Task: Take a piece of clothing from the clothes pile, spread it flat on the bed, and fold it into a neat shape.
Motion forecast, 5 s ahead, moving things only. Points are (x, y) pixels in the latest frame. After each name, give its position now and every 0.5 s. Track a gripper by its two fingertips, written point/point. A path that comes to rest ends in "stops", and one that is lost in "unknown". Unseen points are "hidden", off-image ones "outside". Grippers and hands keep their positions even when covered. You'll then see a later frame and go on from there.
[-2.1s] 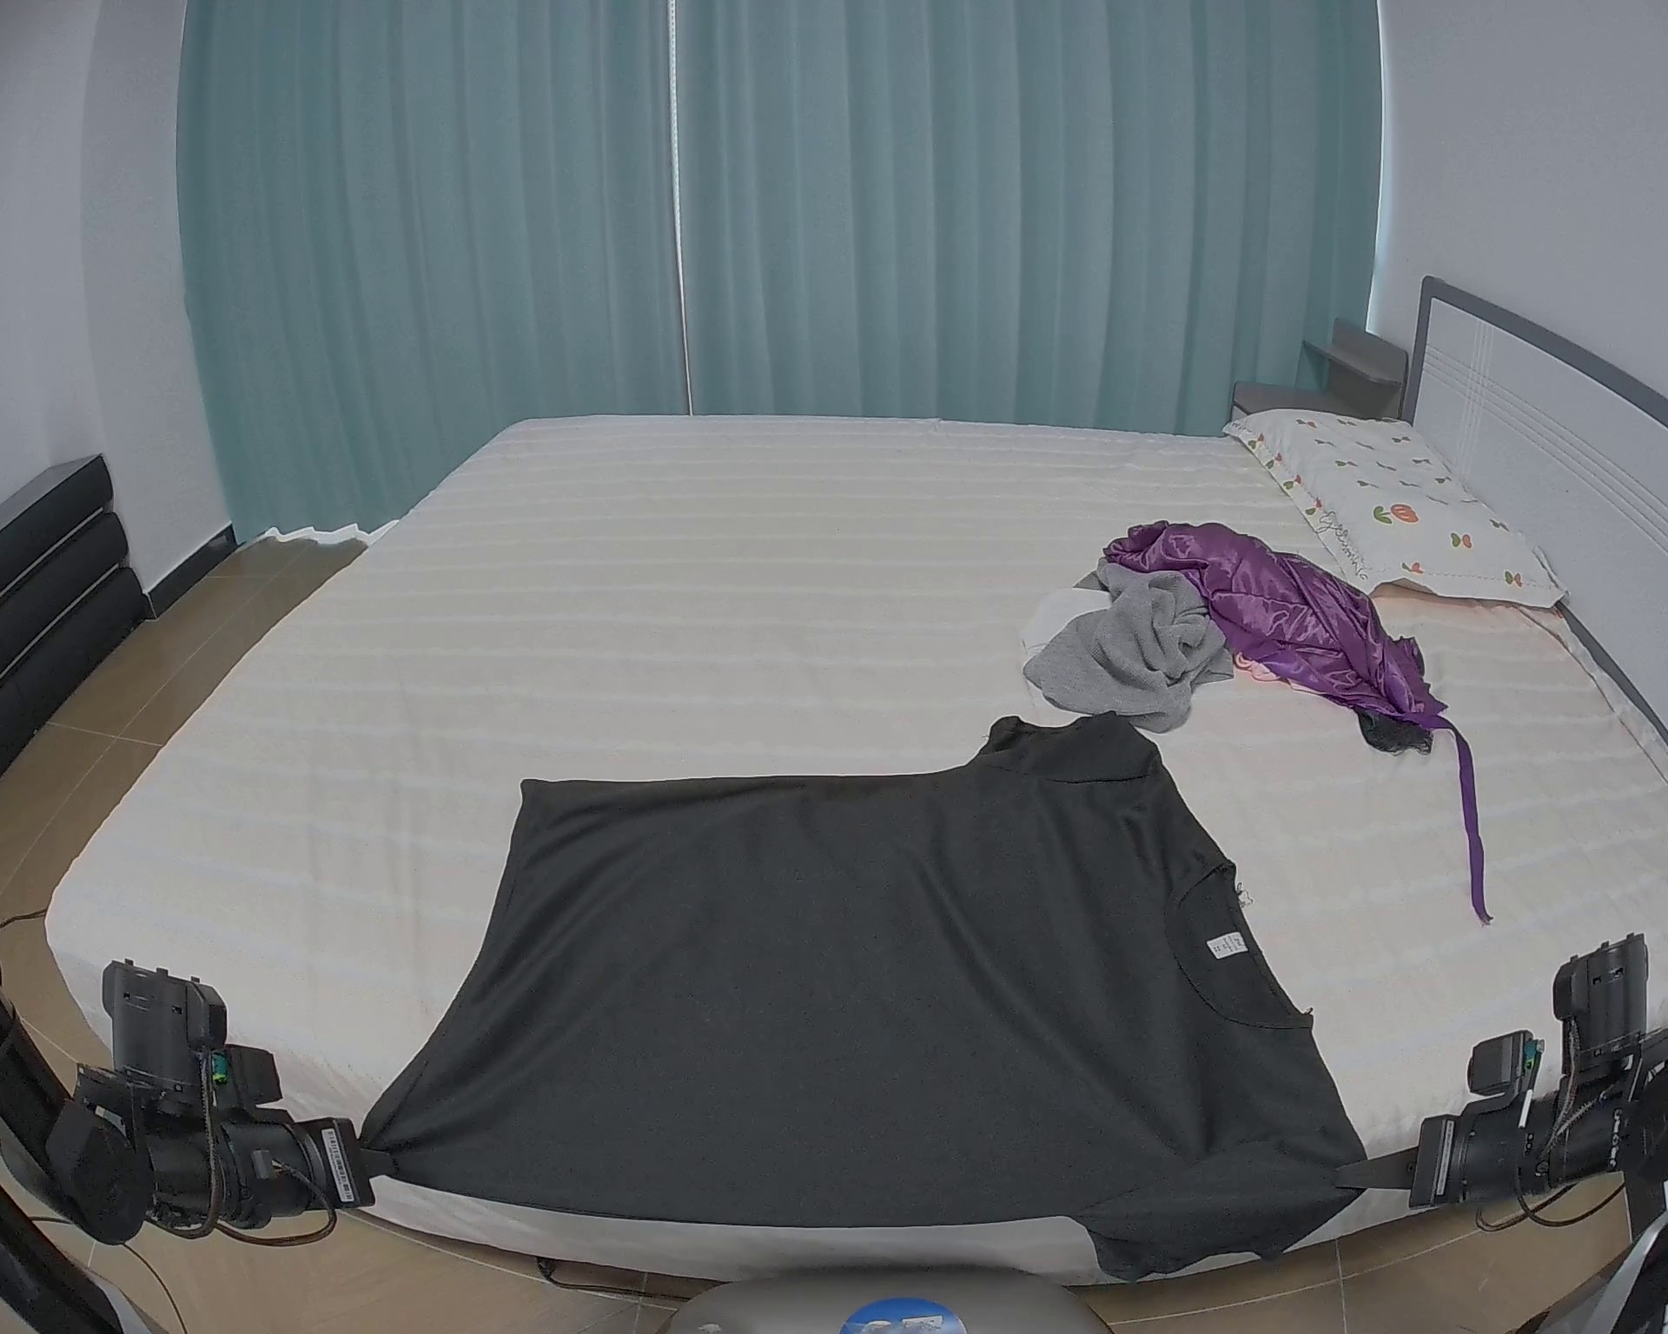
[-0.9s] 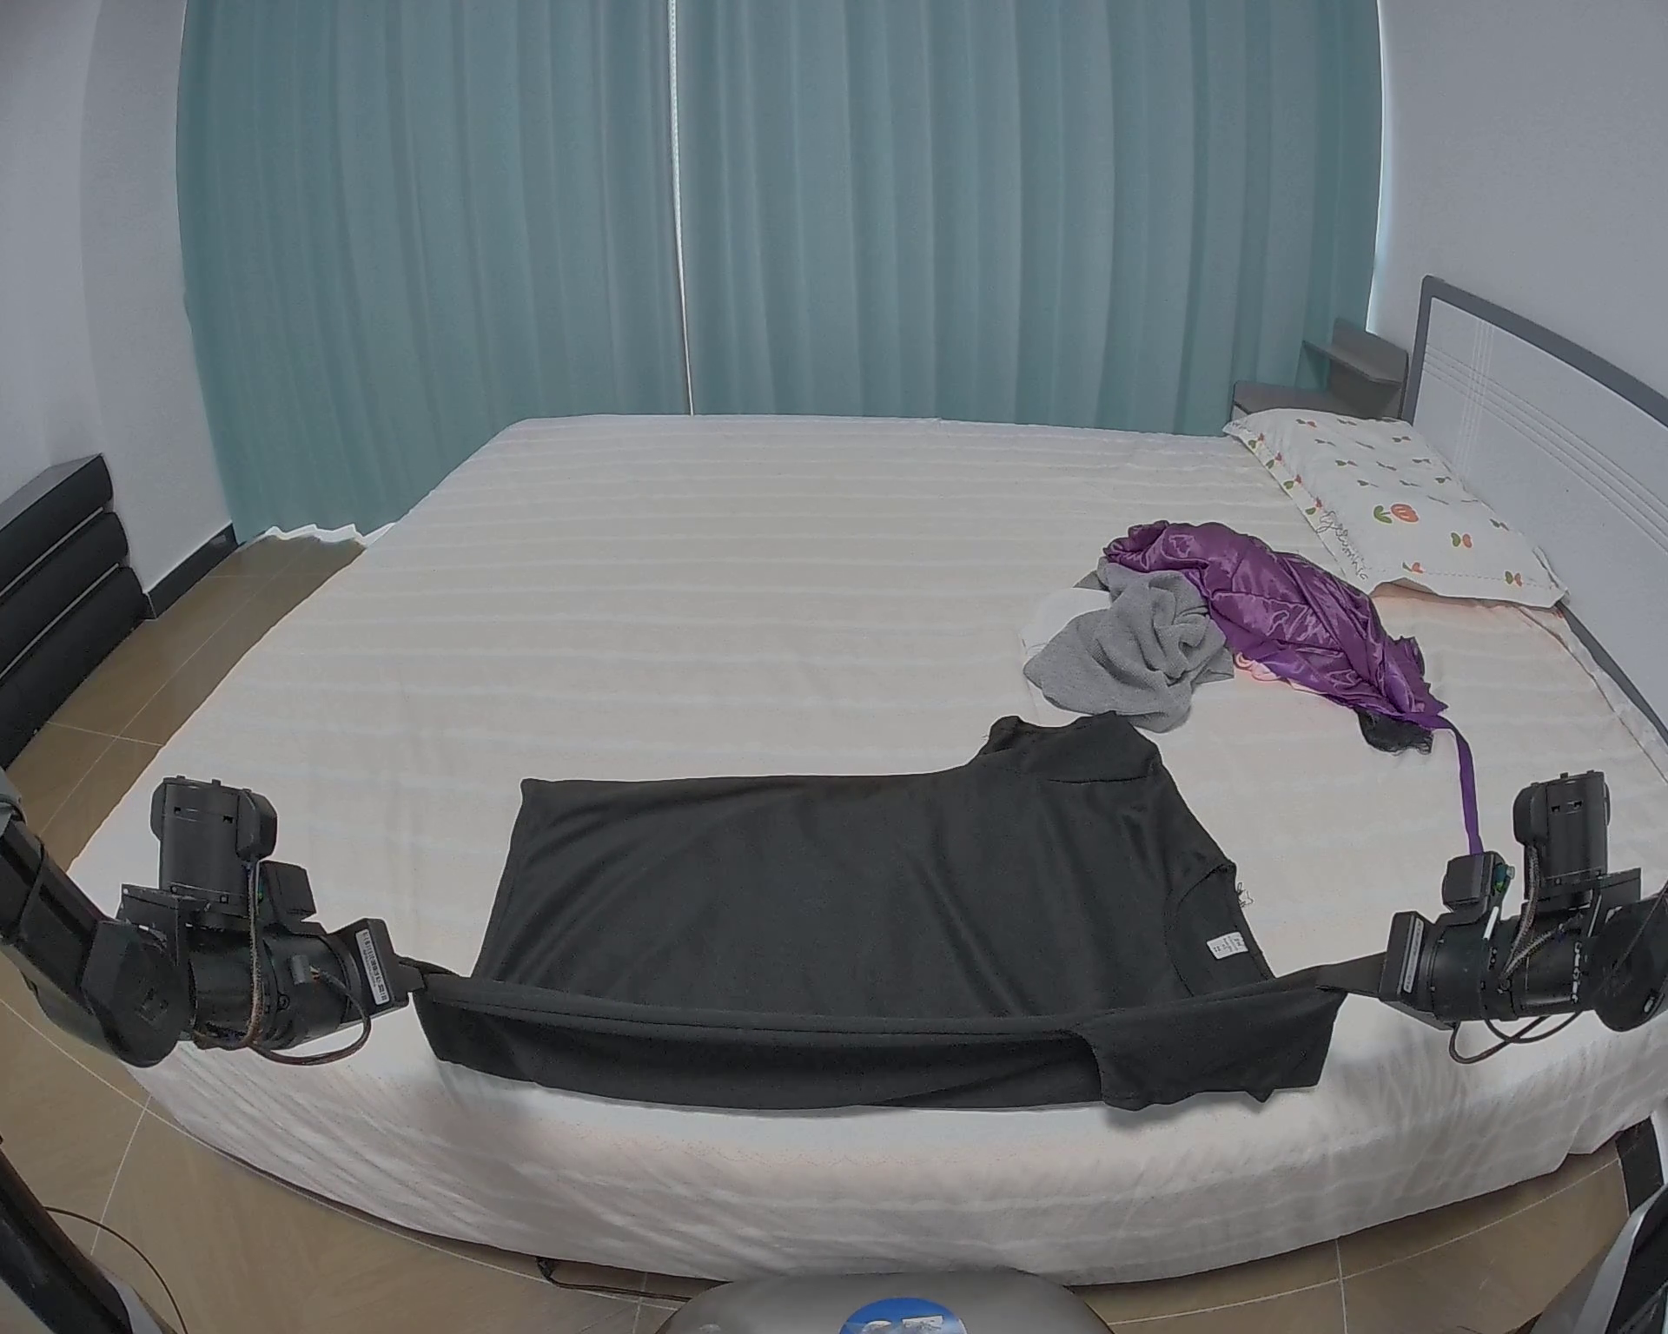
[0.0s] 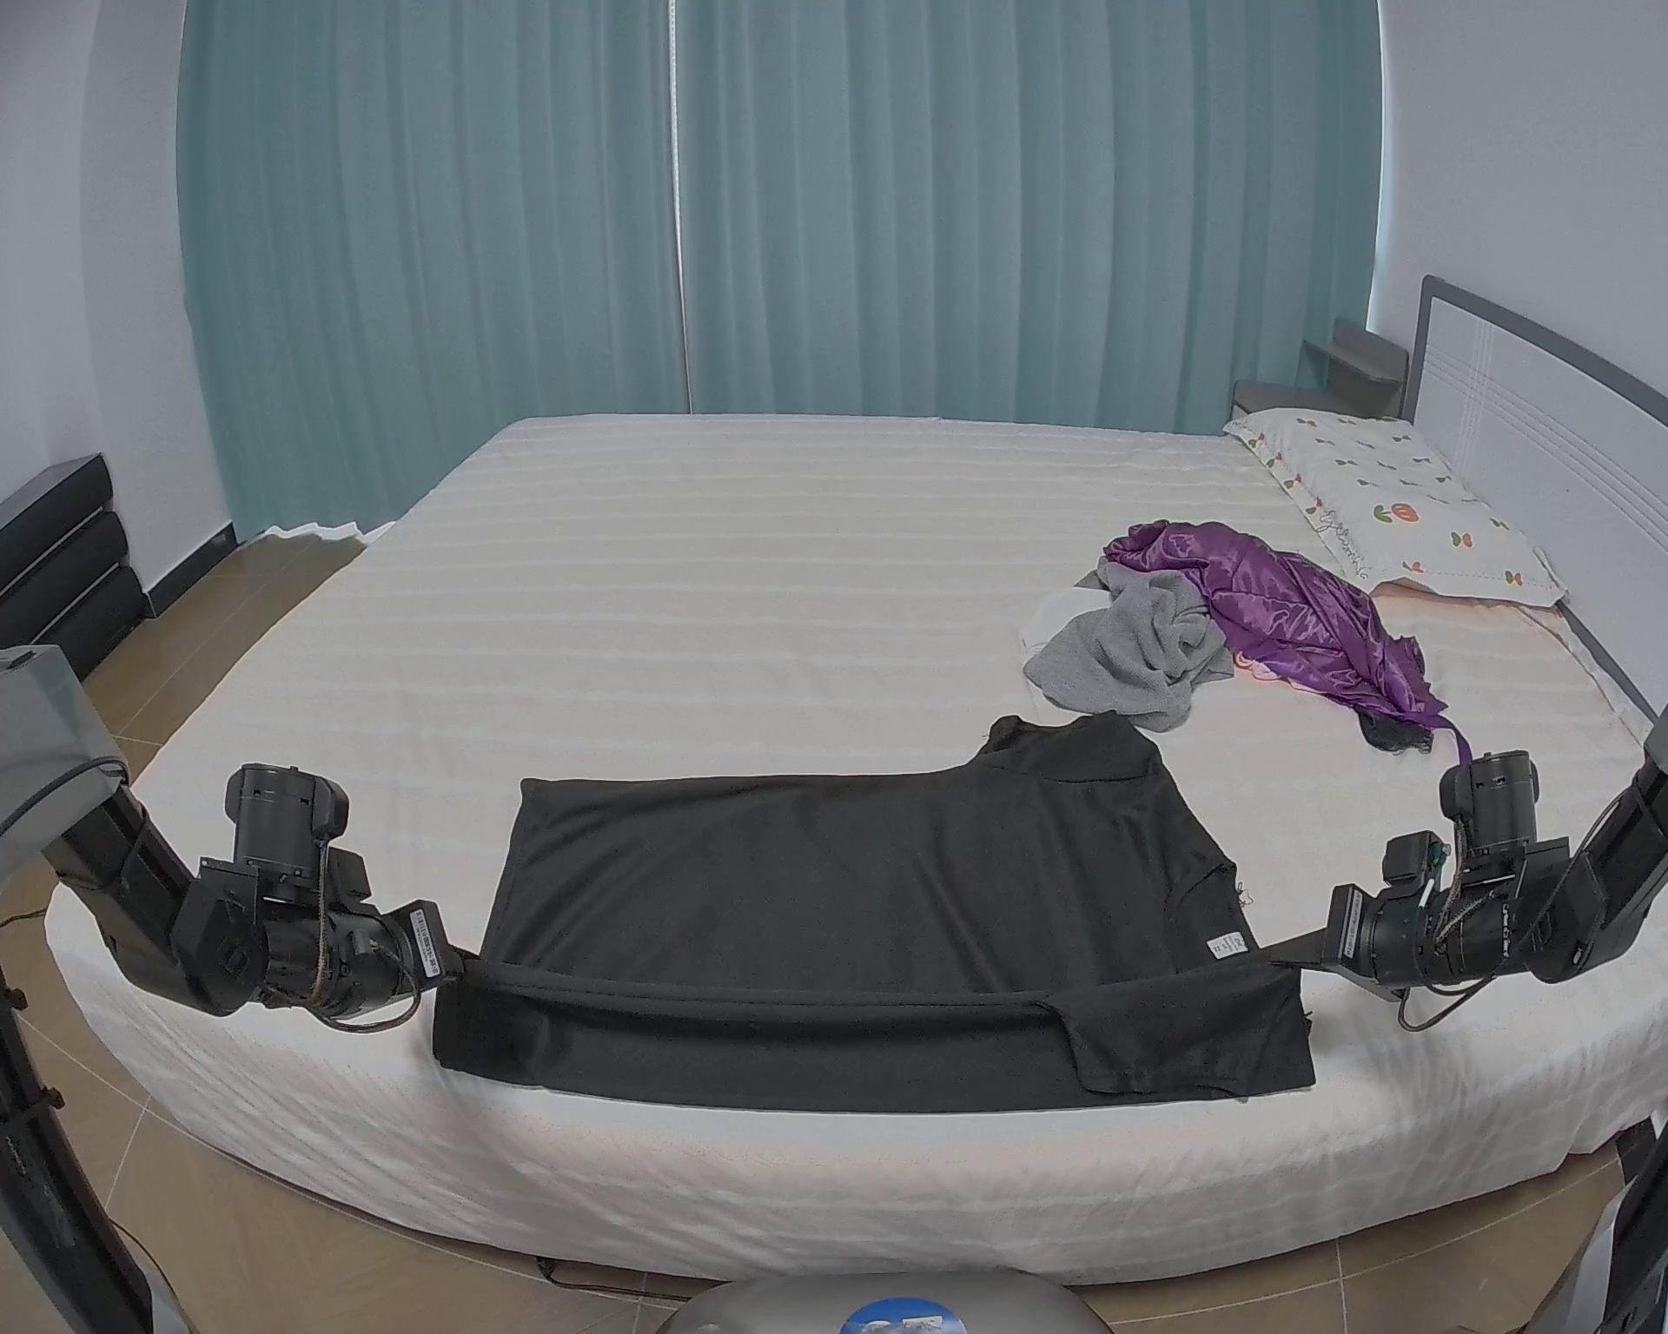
black T-shirt: (886, 938) (886, 938) (886, 938) (886, 938) (888, 944) (891, 994) (885, 1010) (865, 1021) stops
robot's left gripper: (448, 964)/(455, 962) (475, 963)/(481, 960) (478, 977)/(508, 963) (443, 982)/(534, 932) (407, 978)/(492, 907) (400, 994)/(482, 919) (413, 1005)/(495, 928) (431, 1045)/(520, 975) (447, 1068)/(536, 1001) stops
robot's right gripper: (1277, 956)/(1281, 958) (1259, 959)/(1263, 961) (1244, 962)/(1248, 964) (1219, 924)/(1287, 971) (1266, 892)/(1318, 959) (1283, 920)/(1324, 996) (1276, 939)/(1319, 1013) (1271, 948)/(1315, 1021) (1266, 957)/(1311, 1029) (1262, 963)/(1308, 1035) (1254, 970)/(1301, 1042)

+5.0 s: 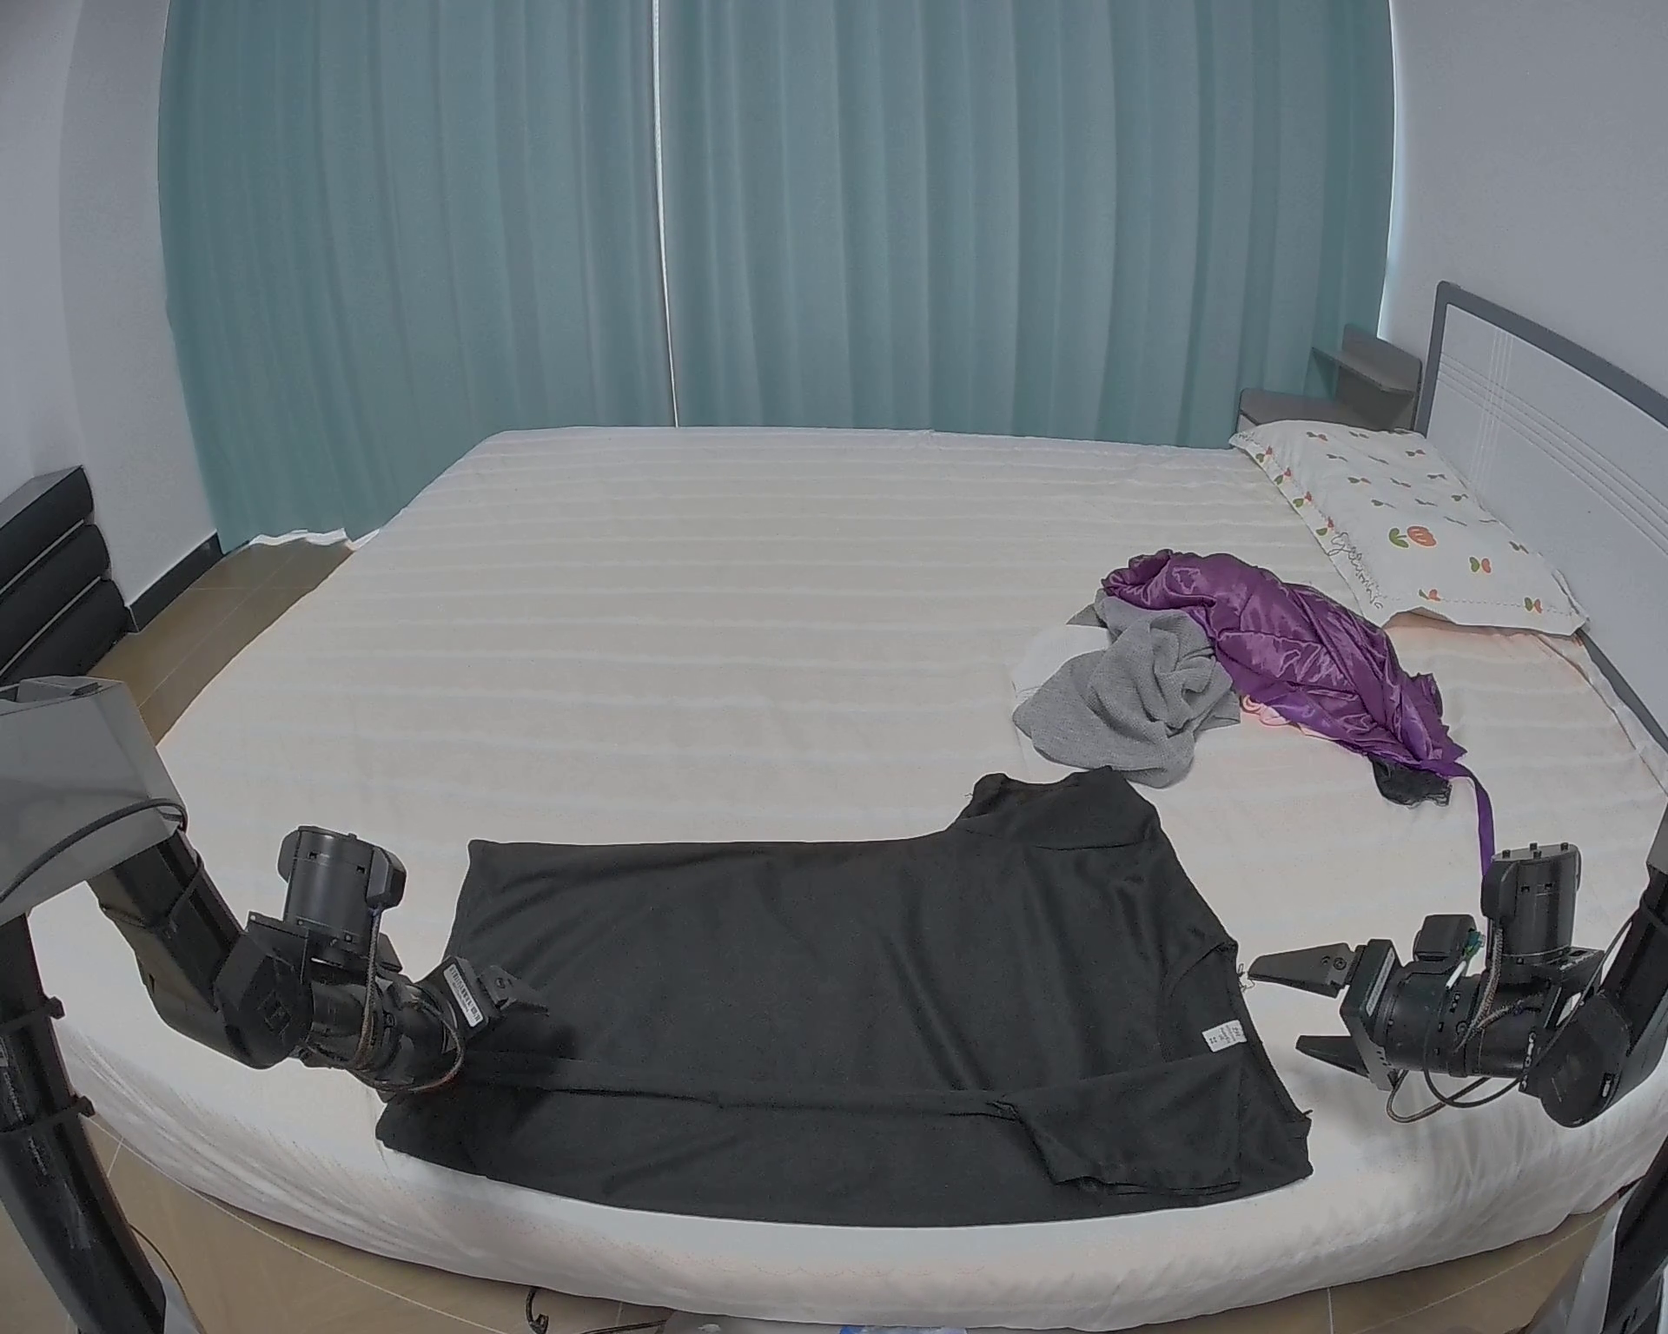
robot's left gripper: (453, 1070)/(540, 1004) (455, 1063)/(540, 995) (457, 1039)/(535, 962) (450, 995)/(513, 906) (419, 979)/(488, 897) (416, 1021)/(498, 967) (442, 1013)/(447, 1010) (434, 1009)/(440, 1005) (408, 938)/(483, 874) (463, 883)/(532, 821) (496, 835)/(500, 832)

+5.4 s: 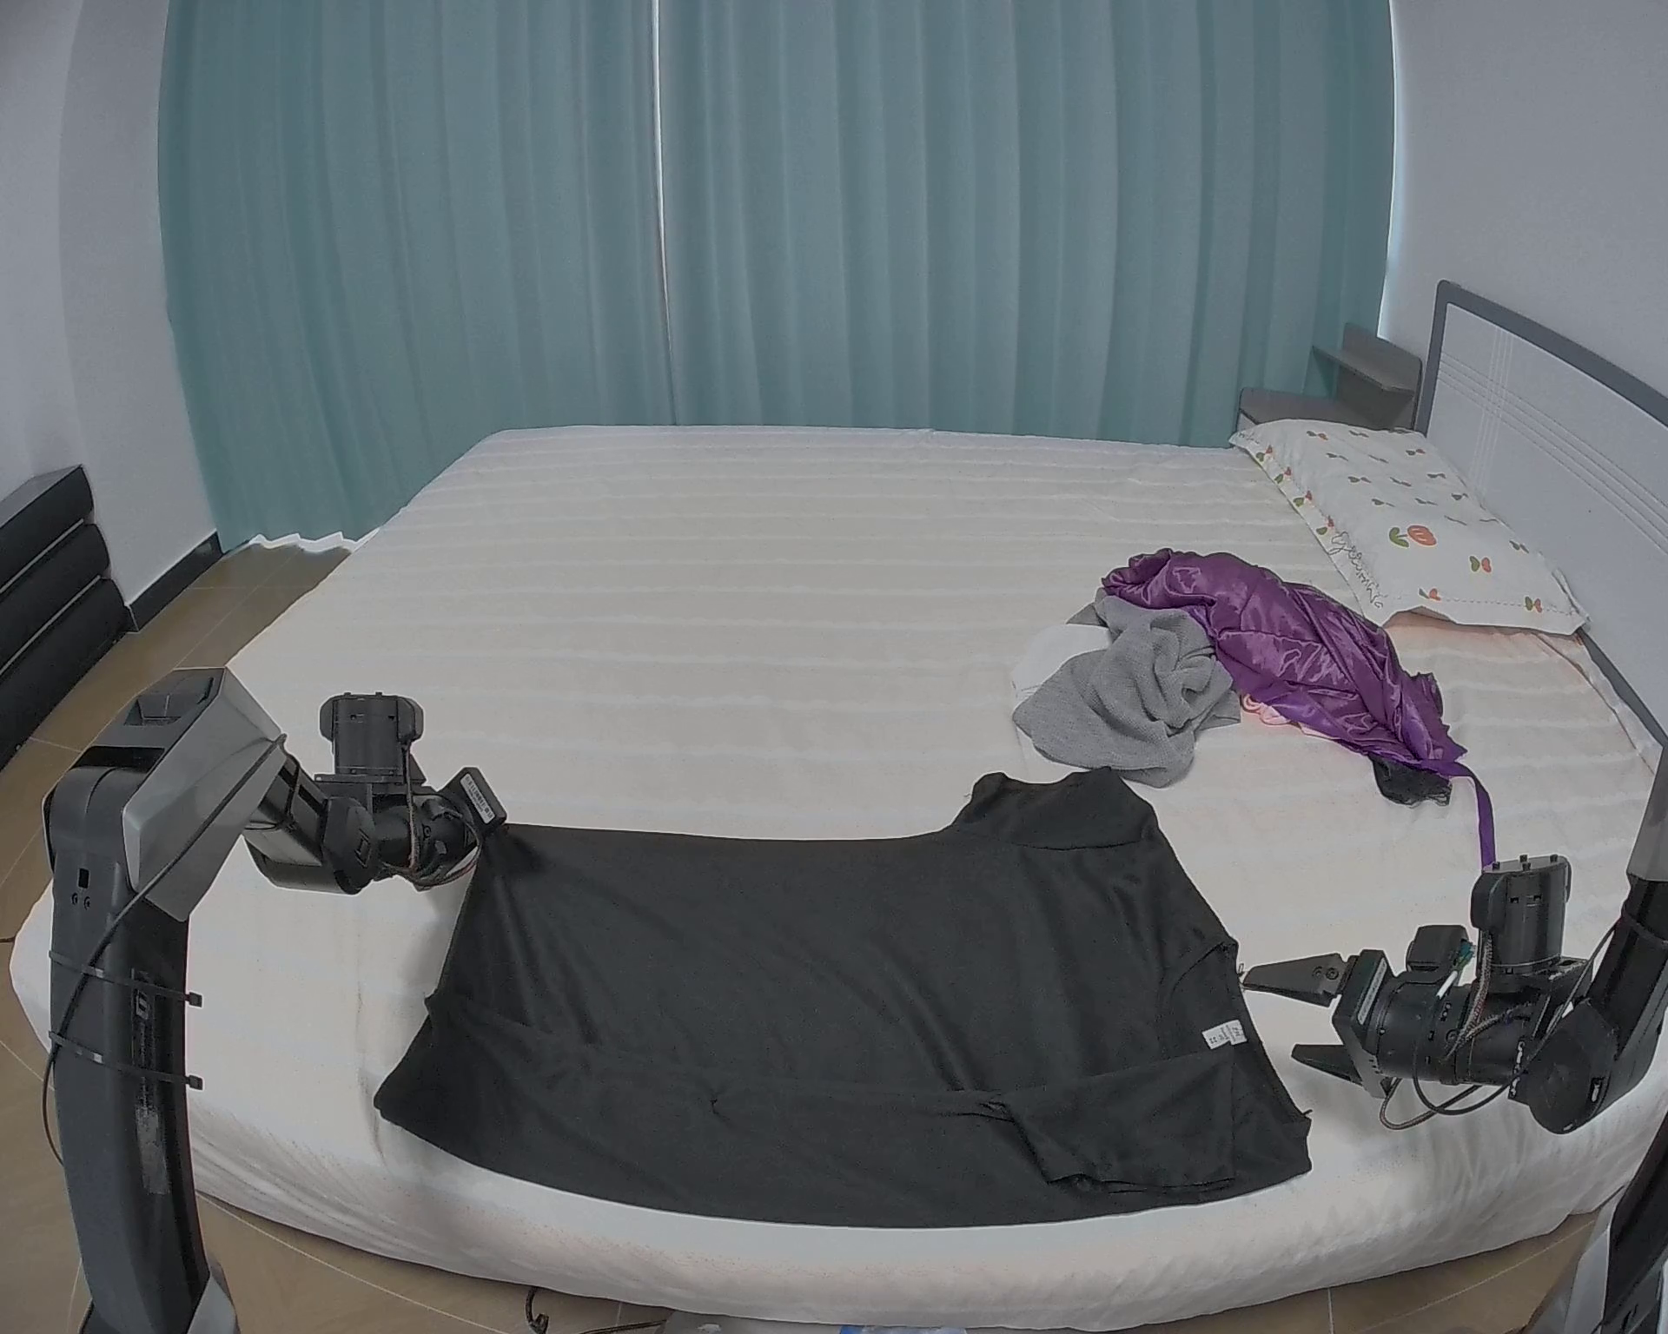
robot's left gripper: (493, 824)/(497, 820) (446, 838)/(508, 770) (402, 844)/(461, 767) (427, 944)/(498, 865) (445, 1008)/(531, 947) (425, 1010)/(509, 955) (451, 1000)/(479, 982) (436, 991)/(441, 988) (415, 1001)/(419, 997) stops
robot's right gripper: (1249, 980)/(1297, 1050) (1253, 973)/(1299, 1043) (1255, 973)/(1300, 1044) (1255, 974)/(1300, 1044) (1252, 980)/(1298, 1049) (1252, 979)/(1298, 1049) (1251, 981)/(1297, 1050) (1253, 975)/(1299, 1043) (1231, 947)/(1283, 1006) (1177, 1011)/(1241, 1047) (1222, 1053)/(1226, 1055)

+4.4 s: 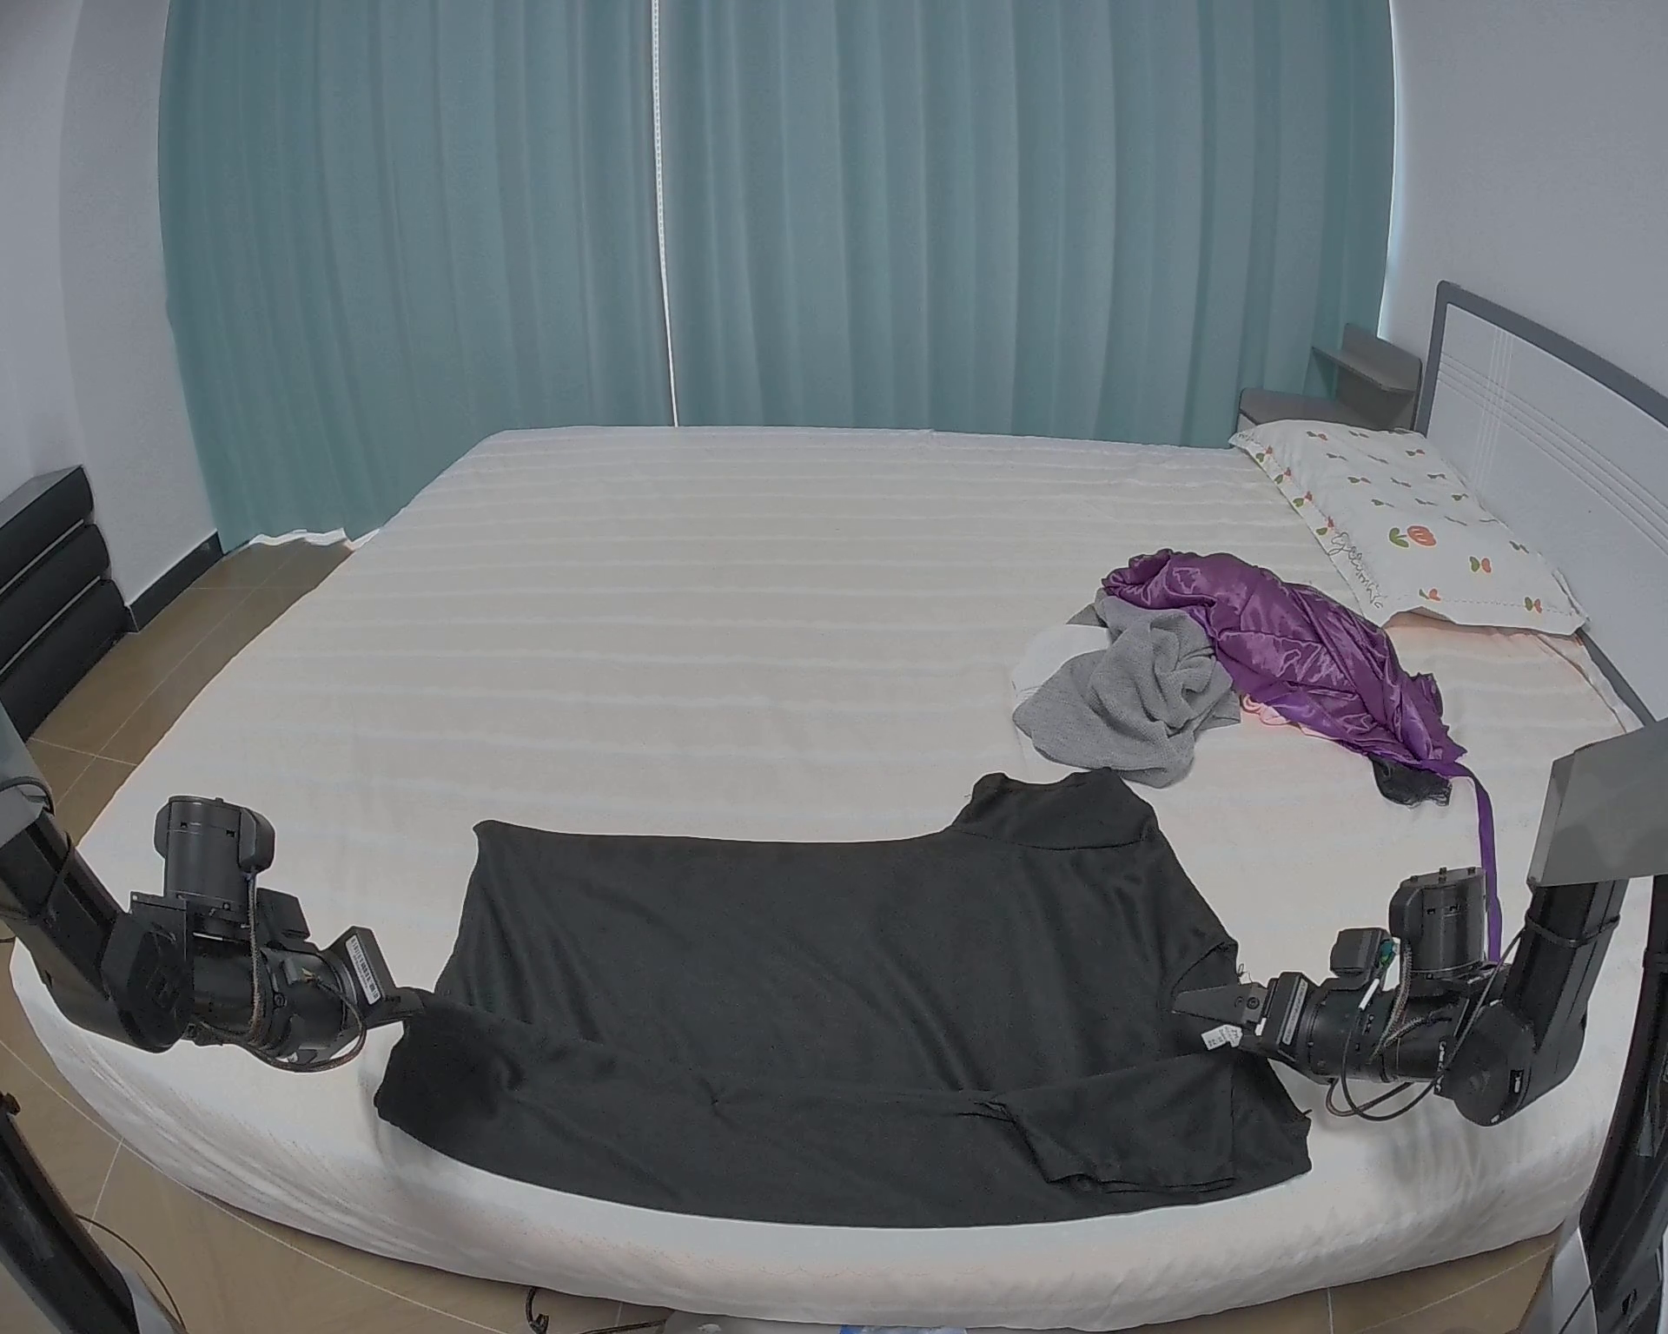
robot's left gripper: (412, 1006)/(417, 1003) (412, 1008)/(417, 1005) (405, 1001)/(409, 998) (381, 1004)/(385, 1000) (363, 1021)/(367, 1017) (349, 1037)/(353, 1033) (357, 1013)/(361, 1009) (407, 1002)/(411, 998) (427, 1002)/(432, 998) (405, 1025)/(479, 979) (403, 902)/(479, 833)
robot's right gripper: (1181, 1002)/(1245, 1041) (1210, 1052)/(1226, 1058) (1238, 1031)/(1242, 1033) (1280, 1010)/(1283, 1012) (1291, 1022)/(1294, 1023) (1315, 1021)/(1318, 1022) (1314, 995)/(1317, 997) (1279, 974)/(1282, 976) (1237, 978)/(1241, 980) (1198, 973)/(1251, 1007) (1223, 929)/(1268, 997)

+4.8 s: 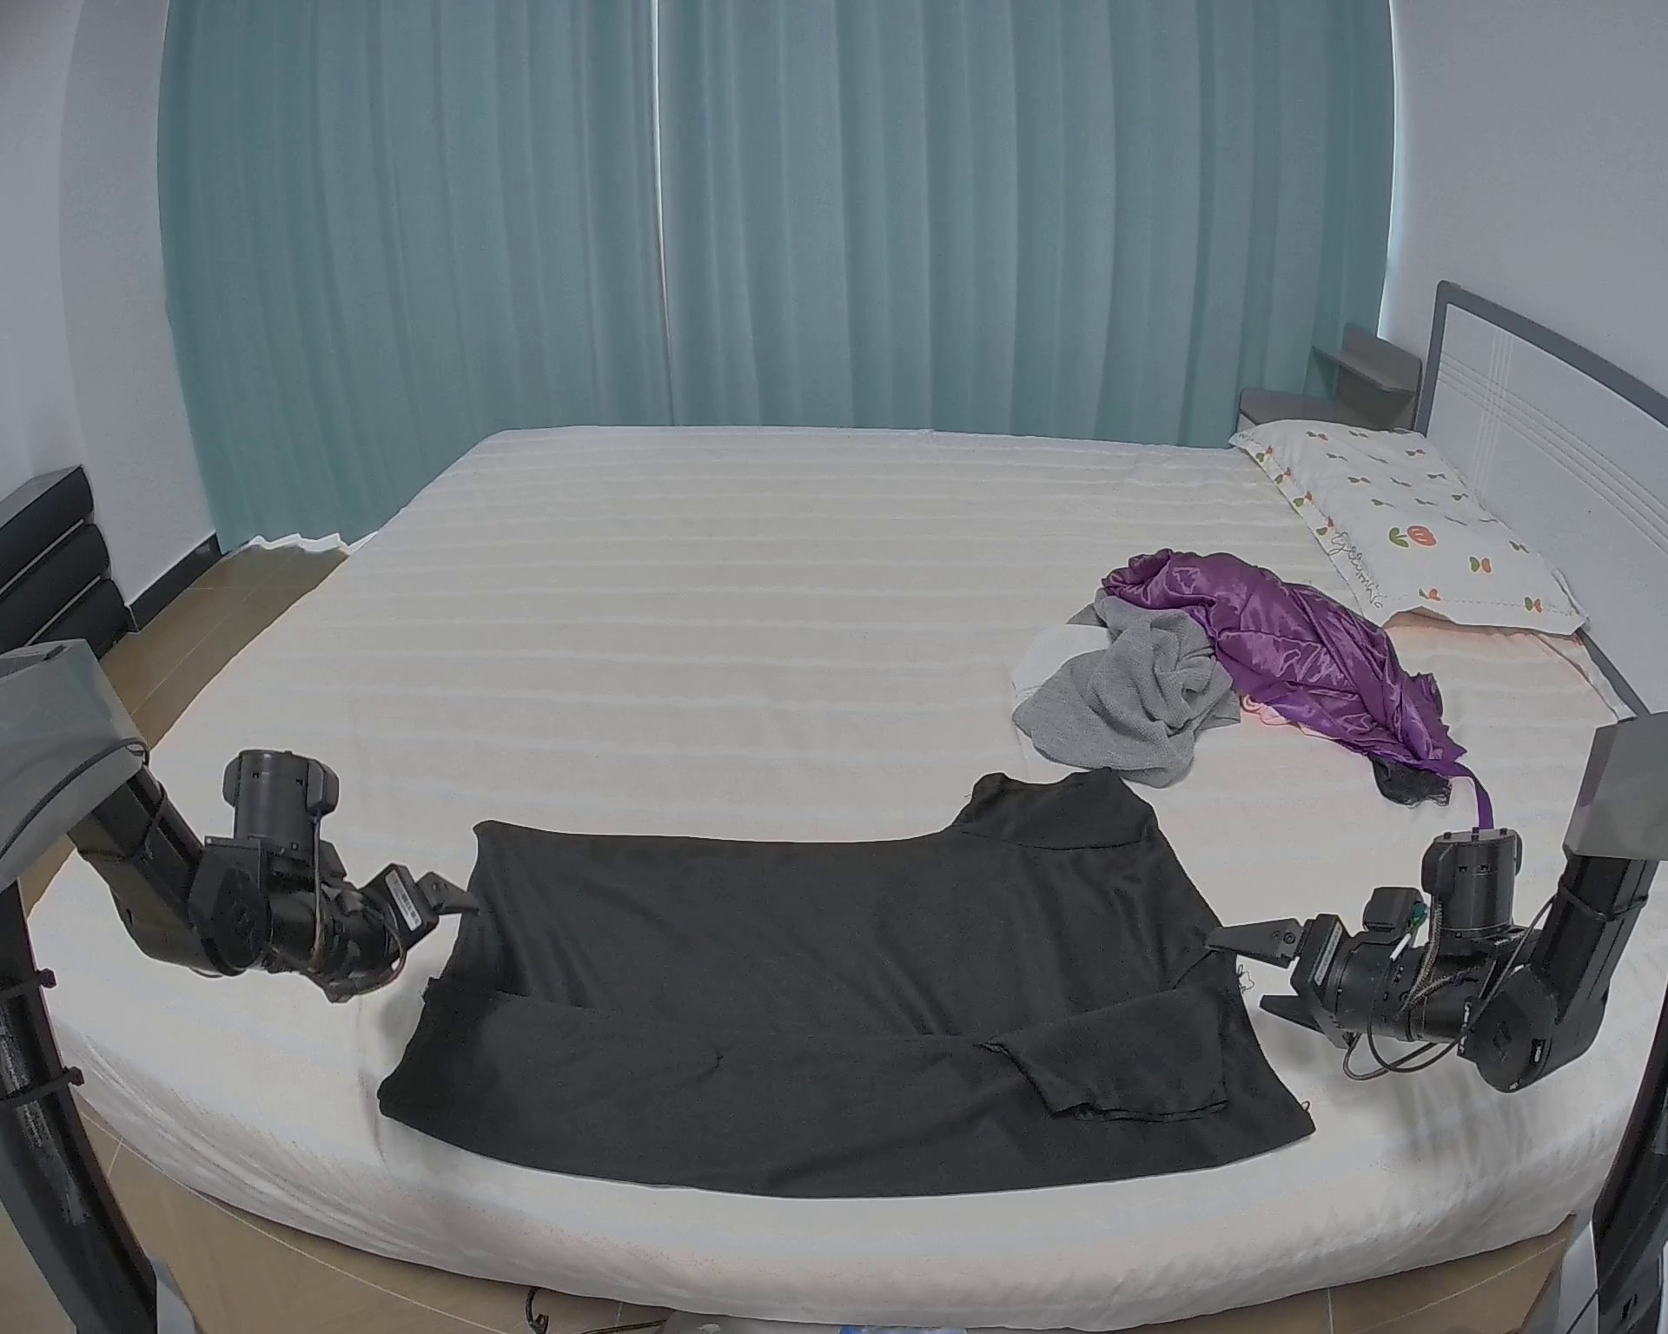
robot's left gripper: (394, 971)/(474, 908) (443, 847)/(511, 775) (483, 855)/(545, 786) (471, 861)/(532, 792) (457, 843)/(518, 775) (453, 845)/(516, 780) (465, 836)/(513, 786) (476, 814)/(479, 810) stops
robot's right gripper: (1213, 942)/(1265, 1001) (1228, 933)/(1270, 1005) (1227, 939)/(1268, 1011) (1223, 951)/(1265, 1022) (1222, 956)/(1264, 1027) (1217, 961)/(1260, 1031) (1216, 962)/(1259, 1032) (1210, 920)/(1253, 988) (1158, 816)/(1209, 880) (1102, 756)/(1168, 810) (1096, 769)/(1157, 814)

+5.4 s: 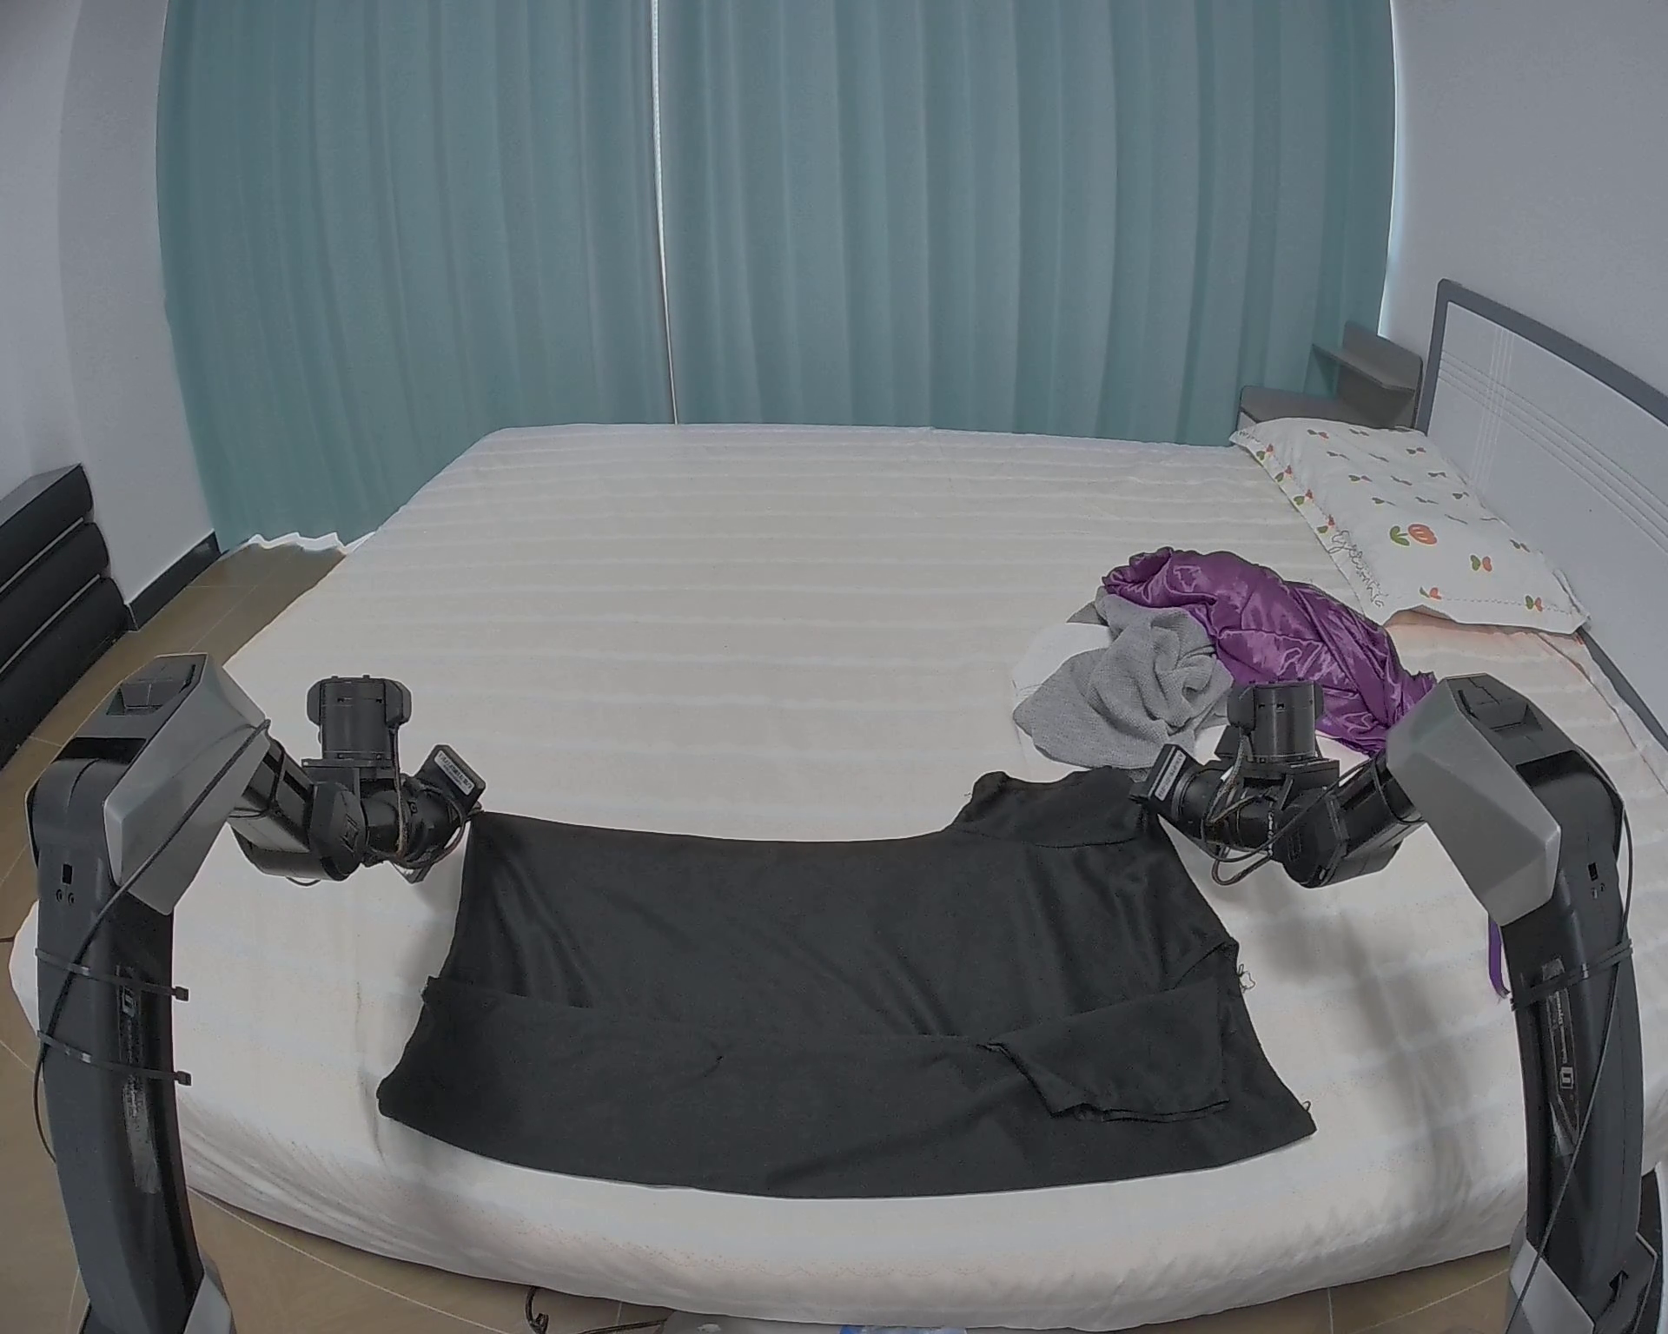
black T-shirt: (855, 1000) (847, 991) (844, 986) (844, 982) (844, 998) (844, 995) (844, 990) (844, 1008) (844, 1042) stops
robot's left gripper: (472, 808)/(474, 804) (459, 788)/(462, 784) (447, 774)/(451, 770) (449, 772)/(452, 767) (451, 806)/(455, 802) (444, 799)/(447, 795) (449, 790)/(452, 786) (445, 817)/(448, 813) (423, 873)/(426, 869) (423, 949)/(427, 945) (390, 976)/(456, 904)
robot's right gripper: (1137, 794)/(1140, 797) (1161, 774)/(1164, 777) (1185, 755)/(1188, 759) (1187, 750)/(1190, 754) (1191, 785)/(1194, 789) (1202, 781)/(1205, 784) (1183, 771)/(1185, 774) (1204, 813)/(1206, 817) (1232, 874)/(1234, 878) (1232, 961)/(1235, 964) (1217, 908)/(1273, 963)

